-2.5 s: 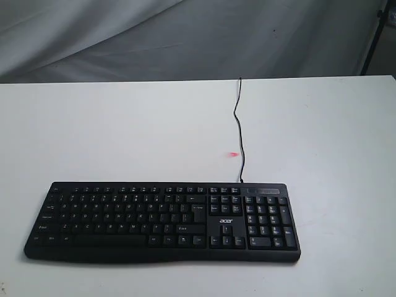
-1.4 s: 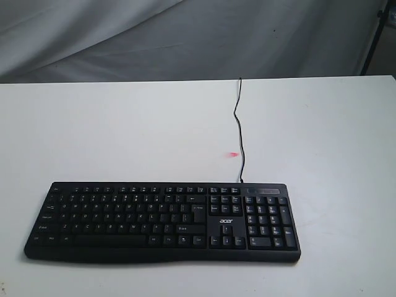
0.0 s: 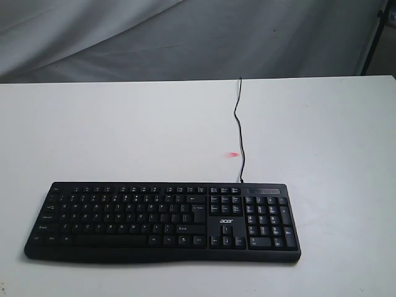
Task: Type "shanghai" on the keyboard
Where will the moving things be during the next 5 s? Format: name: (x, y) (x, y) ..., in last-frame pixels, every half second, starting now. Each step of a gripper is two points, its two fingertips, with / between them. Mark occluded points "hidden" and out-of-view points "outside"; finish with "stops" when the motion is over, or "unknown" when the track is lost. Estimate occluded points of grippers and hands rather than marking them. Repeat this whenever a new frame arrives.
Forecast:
black robot gripper: outside outside outside outside outside outside outside (172, 106)/(178, 111) (135, 155)/(141, 160) (101, 188)/(106, 192) (77, 199)/(81, 203)

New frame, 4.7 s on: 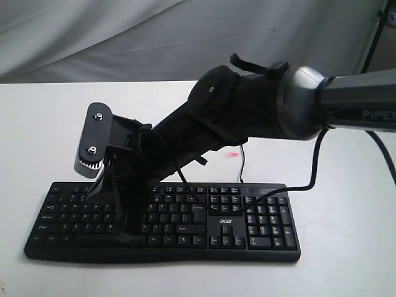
black robot gripper: (88, 197)/(92, 200) (70, 202)/(74, 206) (57, 206)/(61, 209) (58, 199)/(61, 202) (74, 209)/(76, 212) (78, 211)/(80, 213) (80, 212)/(82, 214) (82, 213)/(84, 215) (82, 214)/(85, 216) (82, 214)/(85, 216) (75, 207)/(78, 210)

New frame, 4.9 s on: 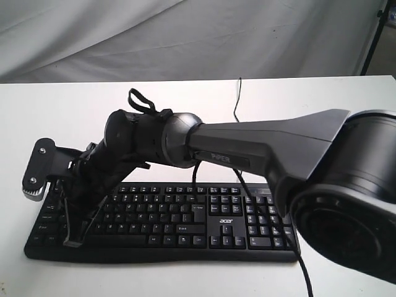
black robot gripper: (77, 209)/(79, 212) (69, 199)/(71, 202) (88, 192)/(91, 194) (99, 197)/(101, 200) (116, 200)/(119, 203) (121, 205)/(124, 208) (125, 210)/(128, 213) (127, 213)/(130, 216) (127, 214)/(130, 217) (126, 211)/(128, 213) (124, 208)/(127, 210)

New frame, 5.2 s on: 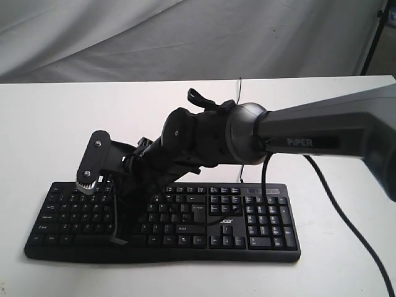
black robot gripper: (124, 207)/(126, 209) (112, 204)/(115, 206) (98, 202)/(101, 205) (77, 204)/(80, 207) (56, 206)/(58, 209) (55, 205)/(58, 207) (60, 207)/(62, 210) (65, 210)/(67, 212) (71, 214)/(73, 217) (69, 213)/(71, 215) (72, 208)/(74, 210)

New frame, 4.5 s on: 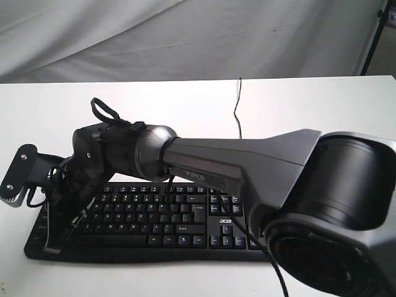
black robot gripper: (69, 213)/(71, 215) (72, 208)/(74, 210) (75, 203)/(77, 206) (90, 205)/(93, 208) (112, 212)/(114, 214) (124, 219)/(126, 221) (129, 223)/(131, 226) (131, 226)/(133, 228) (130, 224)/(132, 227) (129, 223)/(131, 226) (125, 220)/(128, 222)

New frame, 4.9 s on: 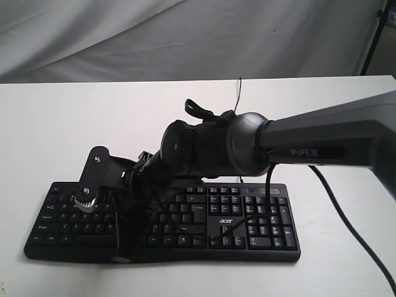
black robot gripper: (128, 222)/(131, 225) (115, 211)/(117, 214) (105, 205)/(108, 207) (110, 210)/(112, 213) (115, 215)/(118, 217) (115, 215)/(118, 217) (115, 215)/(118, 218) (106, 202)/(108, 205) (118, 199)/(121, 202) (127, 204)/(129, 206) (126, 206)/(128, 209)

